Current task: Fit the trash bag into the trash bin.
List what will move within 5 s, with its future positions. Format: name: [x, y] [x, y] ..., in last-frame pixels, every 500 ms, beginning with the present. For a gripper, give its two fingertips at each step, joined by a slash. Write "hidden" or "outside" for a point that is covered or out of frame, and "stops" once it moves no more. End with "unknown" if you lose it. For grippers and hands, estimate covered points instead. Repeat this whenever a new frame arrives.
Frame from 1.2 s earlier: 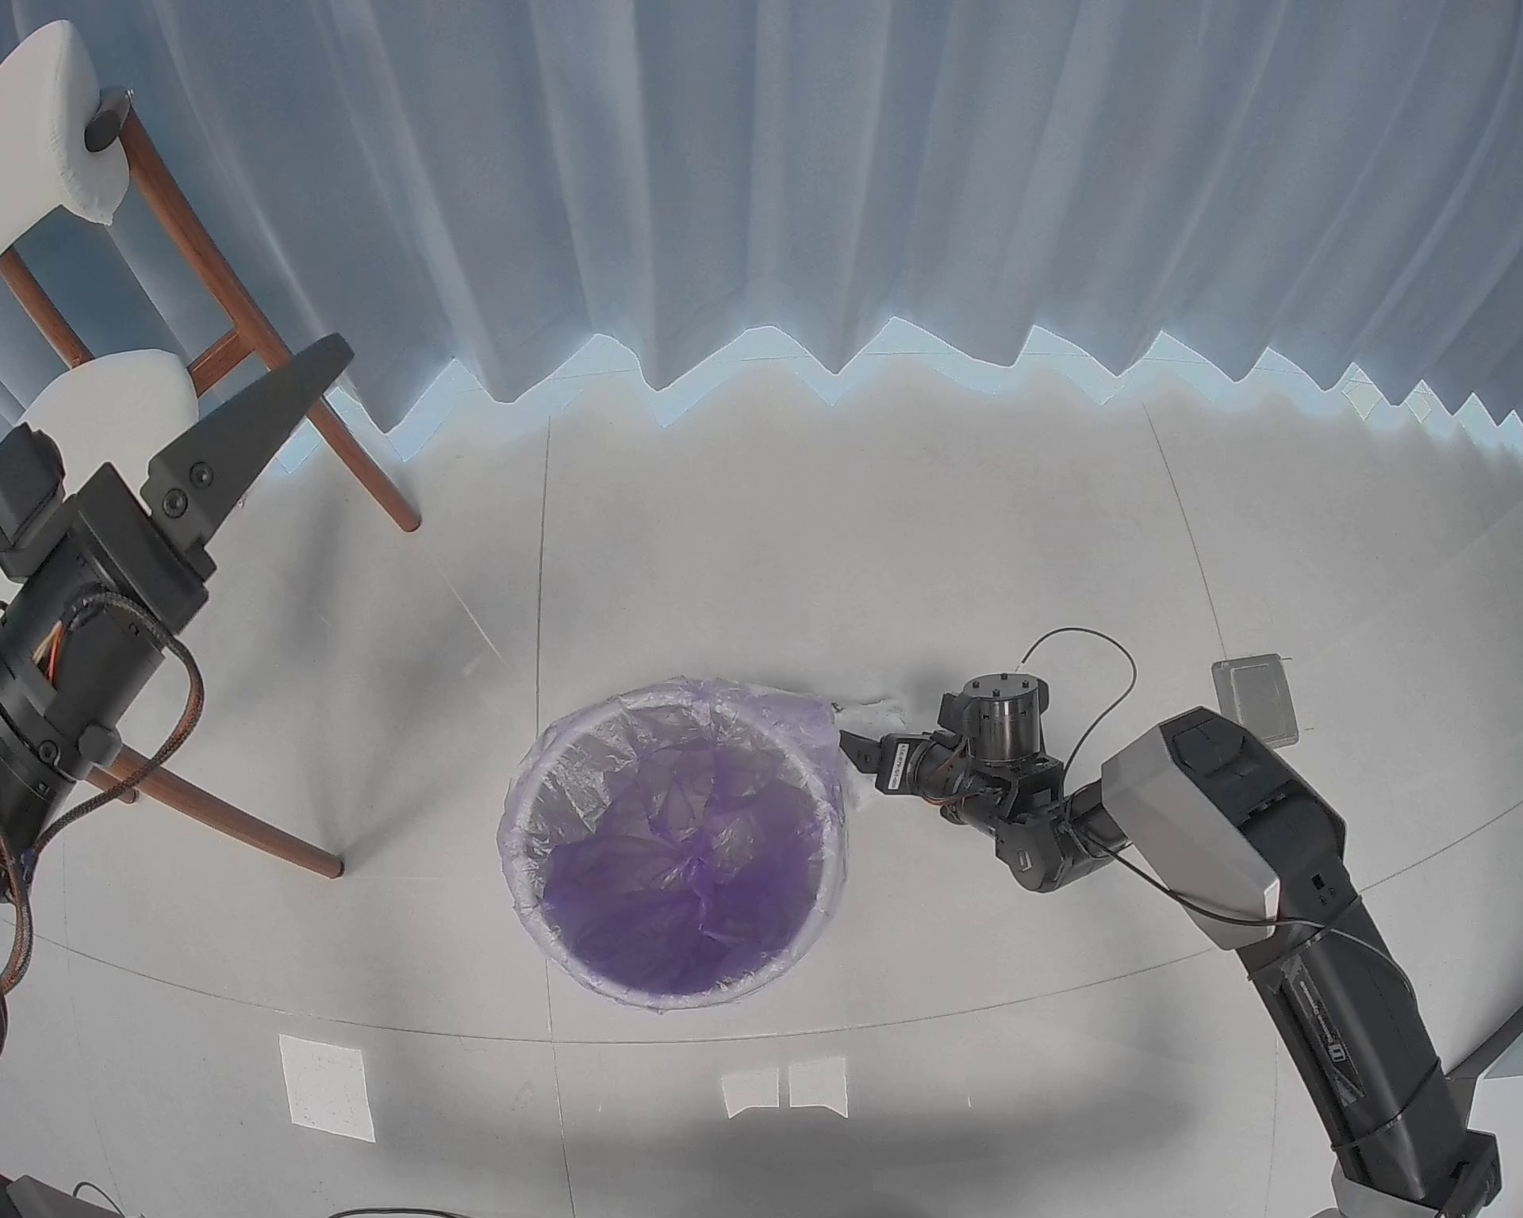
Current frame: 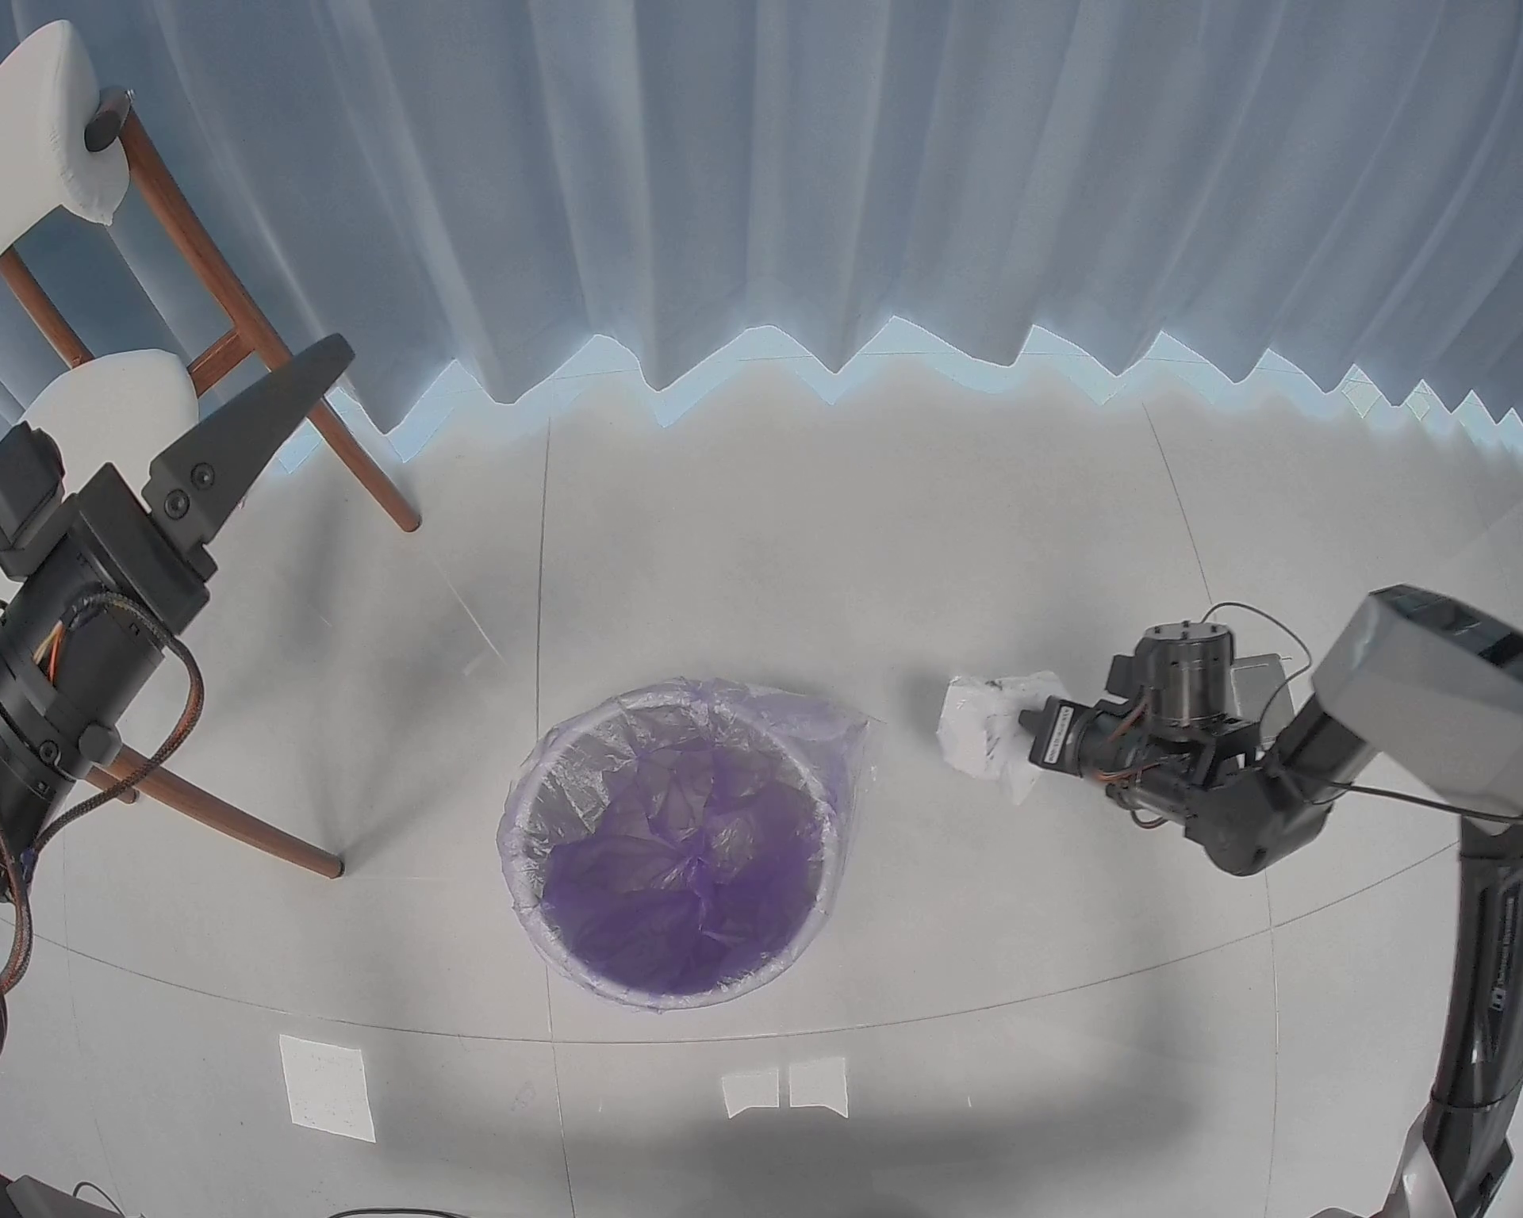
crumpled white tissue: [999, 728] [984, 737] [833, 763] [734, 803] [730, 844] [733, 852] [733, 852] [733, 852] [733, 852] [733, 852] [750, 856]
robot's left gripper: [279, 426]/[338, 354] [276, 421]/[337, 354] [280, 441]/[352, 391] [284, 454]/[358, 410] [286, 452]/[360, 409] [282, 444]/[354, 399] [233, 458]/[302, 407] [63, 617]/[117, 587] [124, 982]/[226, 1052] [73, 1027]/[180, 1068] [74, 1029]/[182, 1072]
robot's right gripper: [1027, 722]/[1038, 724] [1015, 713]/[1027, 715] [869, 758]/[883, 759] [758, 790]/[772, 790] [693, 830]/[798, 822] [833, 713]/[947, 714] [1318, 589]/[1387, 615] [1484, 848]/outside [1454, 978]/[1521, 933] [1420, 1023]/[1499, 970] [1421, 1022]/[1499, 970]

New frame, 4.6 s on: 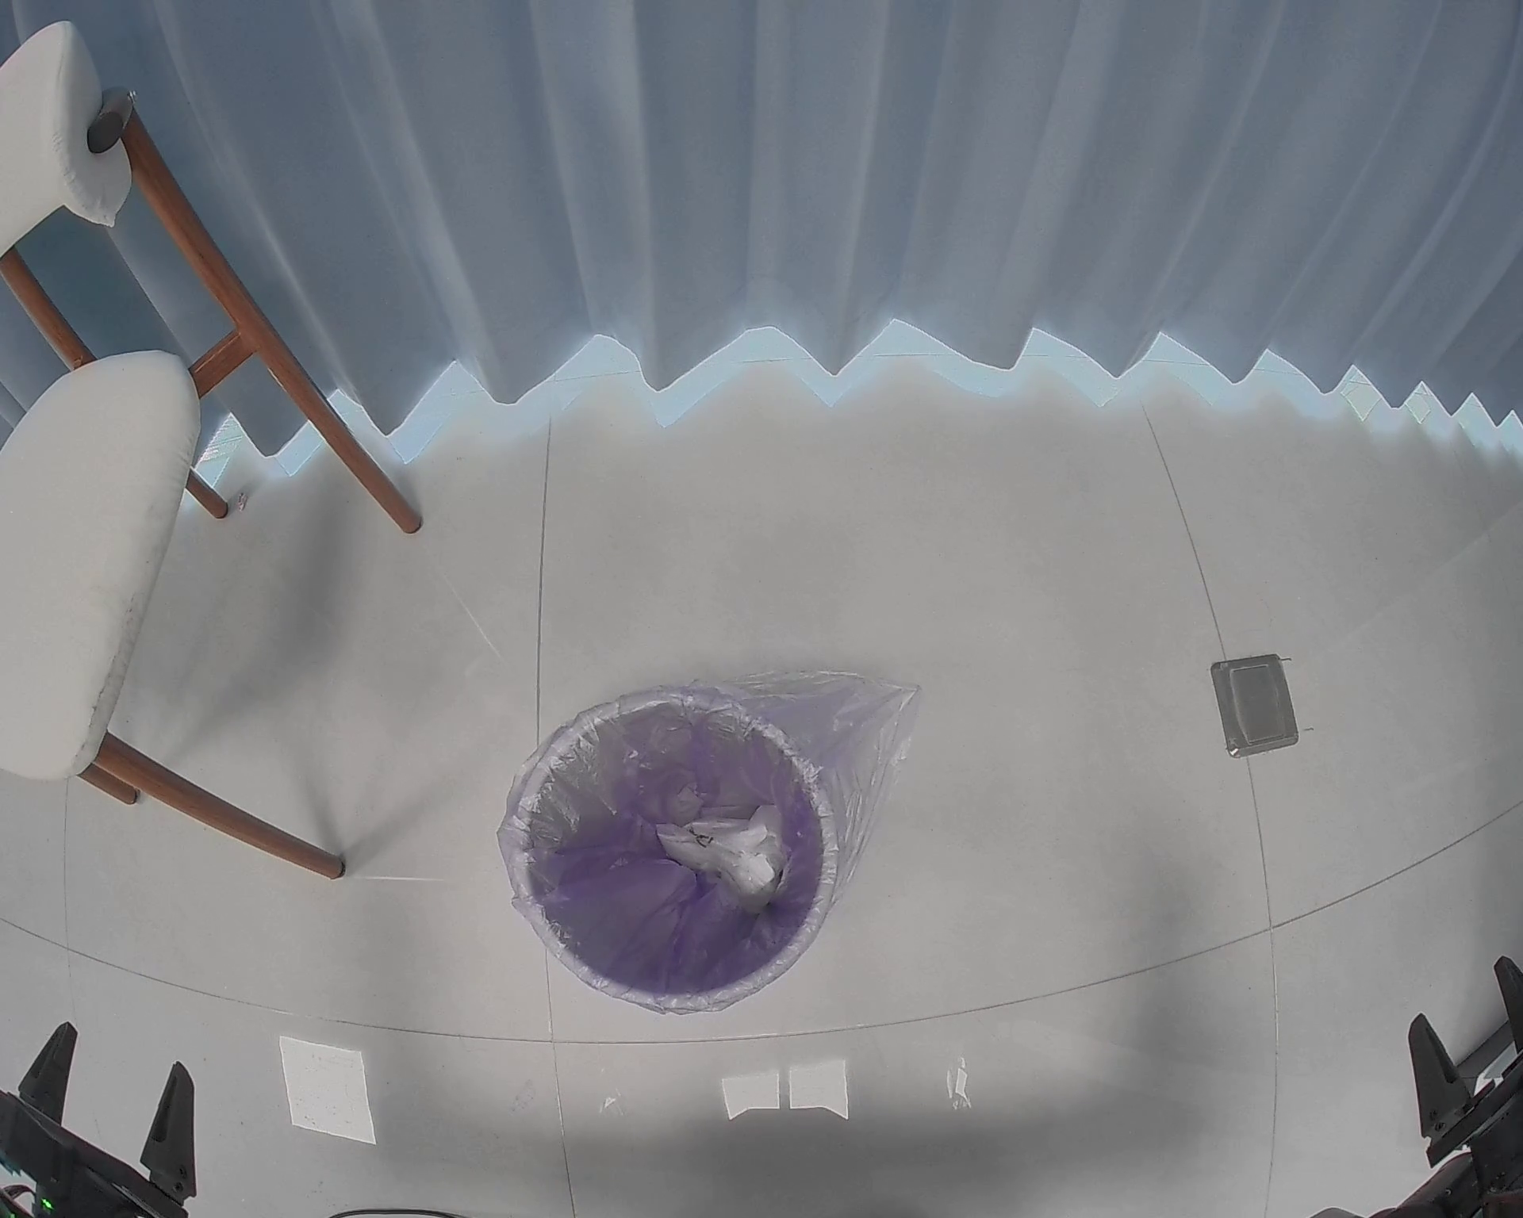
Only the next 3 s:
crumpled white tissue: [733, 852] [755, 858] [795, 883] [840, 913] [888, 935] [949, 925] [985, 918]

